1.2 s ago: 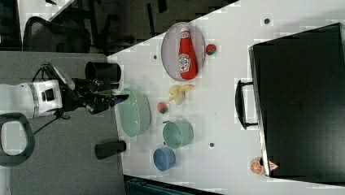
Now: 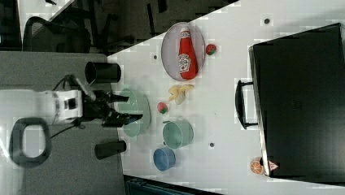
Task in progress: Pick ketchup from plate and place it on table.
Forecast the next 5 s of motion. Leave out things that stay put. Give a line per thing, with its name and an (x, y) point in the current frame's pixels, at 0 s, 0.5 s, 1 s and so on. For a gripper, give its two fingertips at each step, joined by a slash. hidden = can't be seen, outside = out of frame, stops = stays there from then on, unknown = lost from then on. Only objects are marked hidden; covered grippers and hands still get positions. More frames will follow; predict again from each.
red ketchup bottle: (187, 55) (187, 55) (187, 55) (187, 55) (187, 55) (187, 55) (183, 56) (166, 60) (148, 64) (160, 80) (177, 95)
black robot gripper: (129, 99)/(143, 116) (146, 89)/(157, 102) (163, 80)/(171, 87) (178, 71)/(185, 74) (184, 66)/(190, 69) (189, 62)/(196, 63) (188, 60)/(195, 61) (171, 64)/(179, 65) (154, 68)/(162, 70) (165, 85)/(173, 87) (181, 101)/(189, 103)

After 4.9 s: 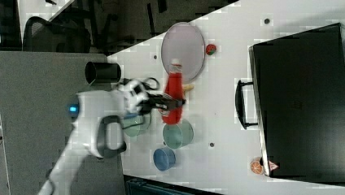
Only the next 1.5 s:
red ketchup bottle: (173, 94) (189, 101) (204, 107) (208, 105)
black robot gripper: (178, 100)/(185, 102) (191, 106)/(199, 108) (200, 109)/(209, 112) (162, 91)/(177, 98)

